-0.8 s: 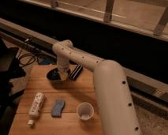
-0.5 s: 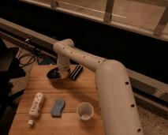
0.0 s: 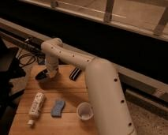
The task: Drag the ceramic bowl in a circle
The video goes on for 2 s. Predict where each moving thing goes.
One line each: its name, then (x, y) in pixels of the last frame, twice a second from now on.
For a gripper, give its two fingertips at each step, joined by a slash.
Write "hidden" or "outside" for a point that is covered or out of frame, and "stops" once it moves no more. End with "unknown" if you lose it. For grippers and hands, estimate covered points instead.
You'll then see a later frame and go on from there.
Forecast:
dark ceramic bowl: (46, 76) (41, 81) (42, 84) (48, 84) (49, 84)
robot's right gripper: (52, 78)/(52, 77) (43, 83)/(42, 83) (53, 90)/(49, 86) (58, 89)/(54, 85) (60, 88)/(56, 83)

